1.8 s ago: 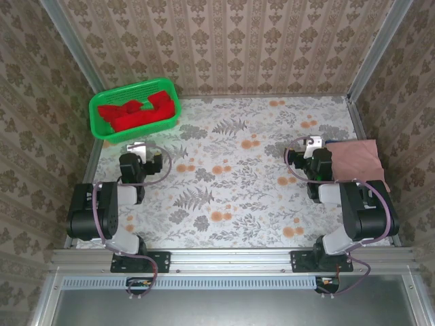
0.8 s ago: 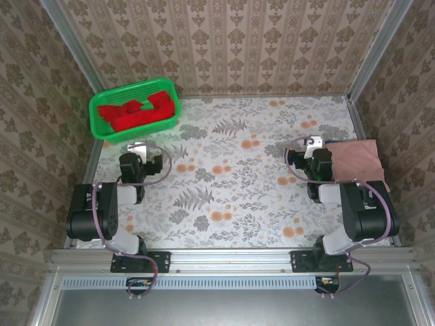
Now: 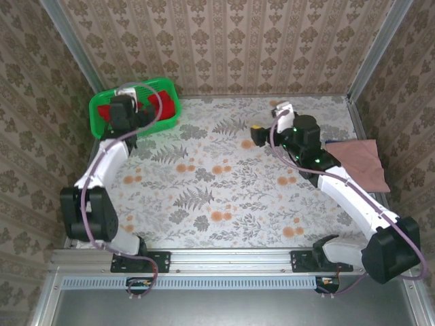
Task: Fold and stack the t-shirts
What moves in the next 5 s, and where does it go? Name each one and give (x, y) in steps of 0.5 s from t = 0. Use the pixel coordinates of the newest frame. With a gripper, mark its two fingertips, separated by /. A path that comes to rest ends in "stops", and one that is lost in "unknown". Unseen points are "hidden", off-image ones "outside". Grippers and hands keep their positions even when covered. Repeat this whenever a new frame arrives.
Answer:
red t-shirt: (139, 113) (139, 113) (139, 113) (133, 102) (147, 91) (182, 109) (212, 150) (219, 167) (224, 162) (247, 153) (259, 149)
robot's left gripper: (122, 112)/(147, 109) (114, 115)/(134, 103) (126, 122)/(126, 122) (110, 71)/(110, 71) (111, 45)/(111, 45) (157, 49)/(157, 49) (153, 140)/(173, 127) (151, 151)/(170, 137) (159, 142)/(178, 130) (167, 139)/(188, 129) (179, 133)/(197, 122)
robot's right gripper: (255, 126)/(279, 115) (218, 133)/(238, 116) (216, 140)/(235, 122) (217, 141)/(235, 123) (218, 143)/(237, 127) (235, 126)/(257, 121) (237, 145)/(259, 136) (235, 180)/(251, 173) (264, 165)/(264, 165) (290, 140)/(290, 140) (277, 132)/(301, 134)

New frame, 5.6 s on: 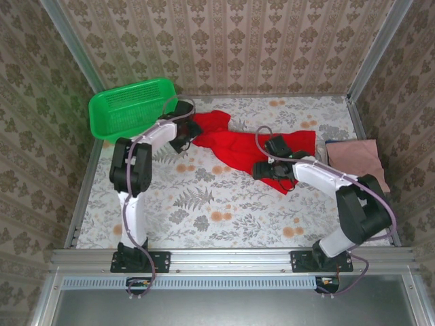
red t-shirt: (258, 148) (258, 148) (257, 148) (257, 147) (249, 146) (233, 129) (233, 132) (226, 125) (226, 171) stops
robot's left gripper: (183, 146)/(197, 134) (182, 152)/(190, 142) (188, 147)/(193, 140) (194, 139)/(195, 138) (186, 131)/(186, 131) (163, 104)/(163, 104) (155, 93)/(155, 93) (148, 84)/(148, 84) (167, 190)/(177, 181) (154, 189)/(164, 179) (158, 187)/(164, 182)
robot's right gripper: (257, 173)/(276, 172) (269, 176)/(280, 177) (270, 176)/(281, 177) (270, 175)/(281, 177) (281, 162)/(281, 162) (299, 121)/(299, 121) (299, 119)/(299, 119) (297, 113)/(297, 113) (287, 189)/(295, 192) (285, 188)/(303, 196) (286, 187)/(304, 195)

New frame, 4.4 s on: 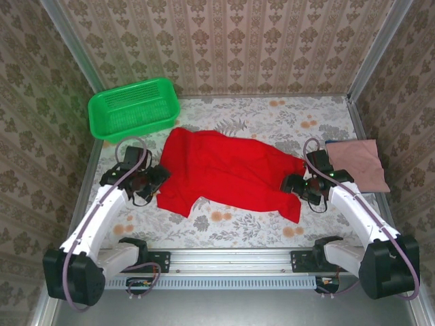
red t-shirt: (225, 173) (225, 173) (225, 173) (225, 173) (224, 173) (223, 171) (224, 175) (225, 177) (225, 177) (225, 177) (236, 151)
robot's left gripper: (155, 190)/(167, 177) (157, 186)/(163, 181) (160, 186)/(161, 185) (161, 180)/(161, 180) (161, 179)/(161, 179) (156, 174)/(156, 174) (155, 184)/(155, 184) (154, 190)/(155, 190) (154, 191)/(155, 191) (154, 190)/(154, 190) (140, 141)/(140, 141)
robot's right gripper: (285, 188)/(303, 196) (286, 188)/(304, 196) (285, 187)/(303, 195) (293, 205)/(305, 213) (289, 215)/(297, 220) (300, 200)/(300, 200) (311, 215)/(311, 215) (299, 210)/(310, 218) (296, 205)/(307, 215) (303, 204)/(303, 204) (319, 144)/(319, 144)

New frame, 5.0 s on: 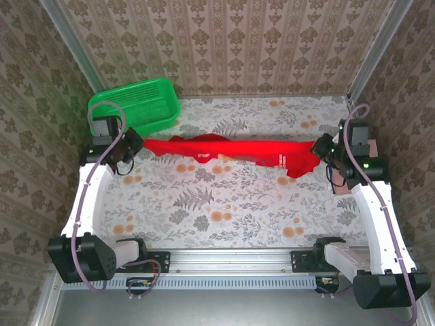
red t-shirt: (236, 151) (236, 141) (235, 140) (227, 111) (223, 101) (229, 117) (236, 132) (241, 142) (243, 150) (244, 154) (244, 155)
robot's left gripper: (140, 142)/(141, 142) (120, 115)/(120, 115) (109, 89)/(109, 89) (141, 69)/(141, 69) (127, 35)/(127, 35) (164, 155)/(164, 155) (155, 169)/(172, 153) (177, 162)/(194, 150) (177, 179)/(195, 167) (170, 184)/(190, 173) (156, 204)/(176, 193)
robot's right gripper: (318, 145)/(318, 145) (335, 111)/(335, 111) (345, 86)/(345, 86) (321, 67)/(321, 67) (344, 39)/(344, 39) (311, 156)/(311, 156) (309, 153)/(325, 163) (285, 163)/(298, 172) (290, 170)/(303, 180) (293, 168)/(308, 177) (272, 164)/(288, 168)

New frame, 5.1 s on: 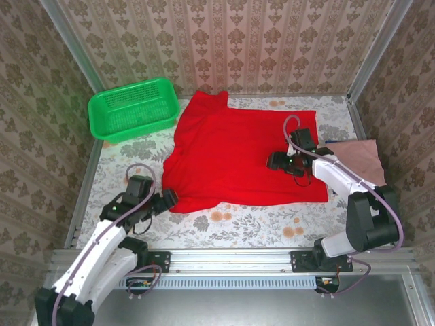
robot's left gripper: (154, 208)/(173, 198) (162, 218)/(172, 213) (163, 216)/(172, 212) (163, 215)/(175, 211) (166, 214)/(174, 212) (183, 194)/(192, 192) (188, 193)/(188, 193) (171, 216)/(171, 216) (158, 229)/(172, 213) (167, 206)/(177, 196) (171, 212)/(178, 204)
robot's right gripper: (271, 164)/(287, 168) (270, 161)/(286, 165) (270, 162)/(286, 167) (267, 163)/(283, 167) (266, 162)/(282, 167) (265, 163)/(281, 168) (265, 164)/(281, 169) (265, 164)/(281, 169) (265, 162)/(280, 167) stops

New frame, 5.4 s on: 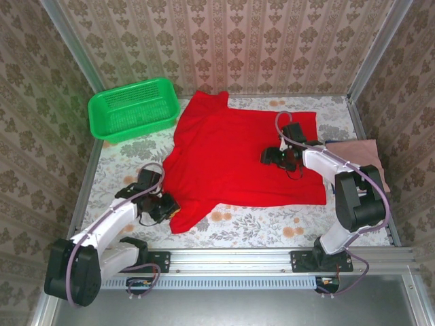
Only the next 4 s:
robot's left gripper: (177, 211)/(178, 210) (176, 211)/(176, 211) (176, 212)/(176, 212) (176, 211)/(176, 211) (176, 211)/(176, 210) (176, 210)/(176, 210) (175, 210)/(175, 210) (173, 205)/(173, 205) (169, 196)/(169, 196)
robot's right gripper: (264, 160)/(280, 165) (293, 160)/(308, 169) (315, 184)/(325, 195) (318, 196)/(324, 203) (318, 202)/(319, 204) (323, 188)/(323, 188) (321, 178)/(321, 178) (321, 198)/(321, 198) (323, 198)/(323, 198)

